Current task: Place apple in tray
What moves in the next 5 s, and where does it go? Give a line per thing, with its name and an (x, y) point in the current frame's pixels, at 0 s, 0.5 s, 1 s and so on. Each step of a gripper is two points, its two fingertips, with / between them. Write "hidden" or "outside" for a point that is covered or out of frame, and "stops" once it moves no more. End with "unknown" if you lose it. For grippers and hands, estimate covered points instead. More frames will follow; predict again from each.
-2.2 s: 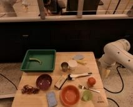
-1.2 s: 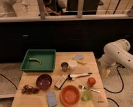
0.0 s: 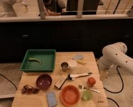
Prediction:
robot's right gripper: (101, 81)/(97, 66) (99, 82)/(95, 68) (98, 85)/(93, 70) (97, 86)/(91, 72) (96, 88)/(90, 74) (96, 89)/(89, 75) (96, 89)/(89, 76) (96, 90)/(89, 76) (96, 90)/(88, 77) stops

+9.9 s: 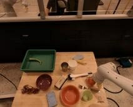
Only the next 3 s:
red apple: (91, 82) (91, 81) (91, 80) (90, 79) (90, 78) (90, 77) (90, 76)
robot's right gripper: (98, 90)/(87, 79) (96, 88)/(88, 81) (93, 85)/(92, 83) (93, 84)/(93, 83) (93, 83)/(92, 82) (91, 80)/(90, 80) (89, 78)/(88, 77)

